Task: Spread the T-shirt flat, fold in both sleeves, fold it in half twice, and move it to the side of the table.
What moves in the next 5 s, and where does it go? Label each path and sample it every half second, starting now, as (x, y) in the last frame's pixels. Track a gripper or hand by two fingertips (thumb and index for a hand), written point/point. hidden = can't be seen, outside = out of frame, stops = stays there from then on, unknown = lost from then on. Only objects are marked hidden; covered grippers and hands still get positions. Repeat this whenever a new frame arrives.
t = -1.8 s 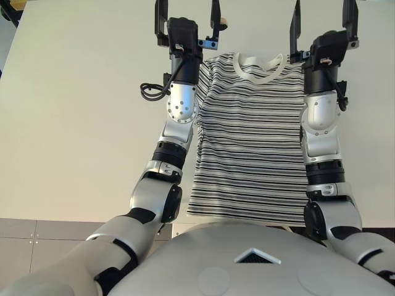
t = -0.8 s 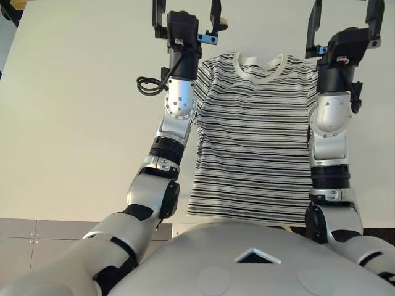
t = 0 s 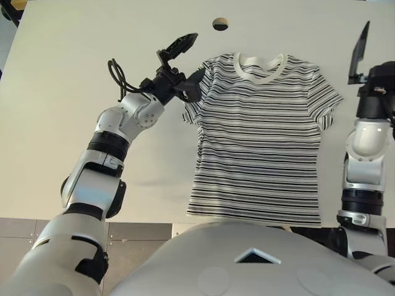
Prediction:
left gripper: (197, 34)/(205, 68) (196, 56)/(193, 84) (178, 58)/(176, 86) (159, 59)/(159, 87) (161, 65)/(159, 92) (176, 72)/(171, 95) (177, 78)/(174, 90) (181, 79)/(180, 83) (194, 66)/(193, 70) (226, 72)/(225, 81) (208, 35)/(217, 53)
right gripper: (369, 21)/(394, 7) (377, 34)/(394, 20) (362, 38)/(392, 23) (347, 42)/(390, 25) (334, 46)/(384, 29) (332, 47)/(381, 32) (334, 48)/(382, 32) (336, 49)/(384, 33) (334, 51)/(382, 36) (333, 52)/(380, 38) (342, 60)/(354, 69)

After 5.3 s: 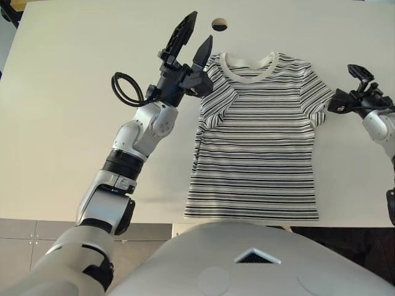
black and white striped T-shirt: (255, 137) (255, 137) (255, 137) (255, 137) (254, 137) (252, 139) (252, 139) (252, 139) (252, 139) (252, 139) (253, 127)
left gripper: (197, 11)/(212, 35) (197, 16)/(212, 40) (197, 17)/(212, 41) (197, 19)/(212, 42) (199, 21)/(213, 44) (206, 31)/(219, 52) (188, 40)/(202, 64) (175, 127)/(179, 147) (185, 180)/(181, 197) (203, 198)/(193, 215) (205, 164)/(198, 177)
right gripper: (347, 65)/(337, 89) (334, 71)/(327, 94) (329, 80)/(325, 95) (324, 83)/(324, 89) (322, 73)/(322, 80) (287, 84)/(288, 91) (292, 87)/(284, 102) (316, 142)/(310, 163) (313, 179)/(314, 200) (296, 192)/(304, 213) (301, 155)/(307, 172)

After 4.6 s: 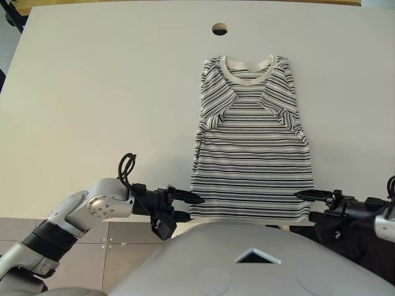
black and white striped T-shirt: (252, 139) (253, 125) (255, 112) (256, 99) (255, 94) (253, 92) (246, 109) (238, 134) (235, 144) (241, 135) (244, 133)
left gripper: (205, 200)/(195, 218) (205, 158)/(199, 171) (205, 116)/(202, 124) (206, 74)/(206, 78) (203, 63)/(205, 67) (168, 42)/(177, 48) (136, 26)/(156, 36) (117, 17)/(148, 29) (119, 14)/(155, 27) (129, 15)/(164, 31) (145, 50)/(170, 76)
right gripper: (294, 194)/(302, 215) (302, 149)/(307, 165) (311, 104)/(312, 115) (320, 59)/(317, 64) (317, 48)/(313, 53) (317, 37)/(304, 50) (287, 77)/(276, 93) (241, 144)/(241, 158) (229, 125)/(230, 144) (246, 92)/(243, 110) (291, 92)/(278, 115)
human hand: outside outside outside outside outside outside outside outside (386, 259)/(372, 263) outside (391, 227)/(377, 228)

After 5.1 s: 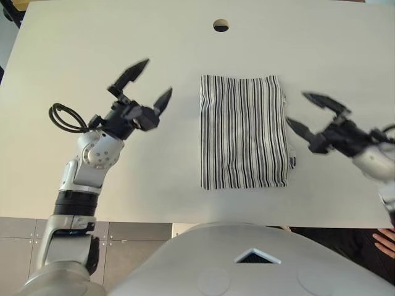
black and white striped T-shirt: (244, 133) (244, 133) (244, 133) (243, 133) (242, 134) (238, 131) (236, 118) (237, 107) (237, 104) (267, 105) (317, 108)
left gripper: (149, 59)/(172, 88) (204, 157)/(201, 178) (217, 163)/(209, 186) (215, 168)/(209, 182) (213, 172)/(209, 179) (210, 151)/(207, 157) (205, 113)/(205, 119) (193, 76)/(202, 87) (151, 44)/(178, 60) (132, 30)/(169, 43) (140, 24)/(177, 31)
right gripper: (302, 93)/(286, 118) (292, 150)/(292, 170) (278, 154)/(283, 173) (274, 160)/(279, 173) (270, 166)/(274, 172) (266, 158)/(271, 163) (269, 113)/(271, 119) (276, 72)/(267, 85) (258, 56)/(244, 77) (267, 42)/(261, 61) (305, 25)/(313, 37)

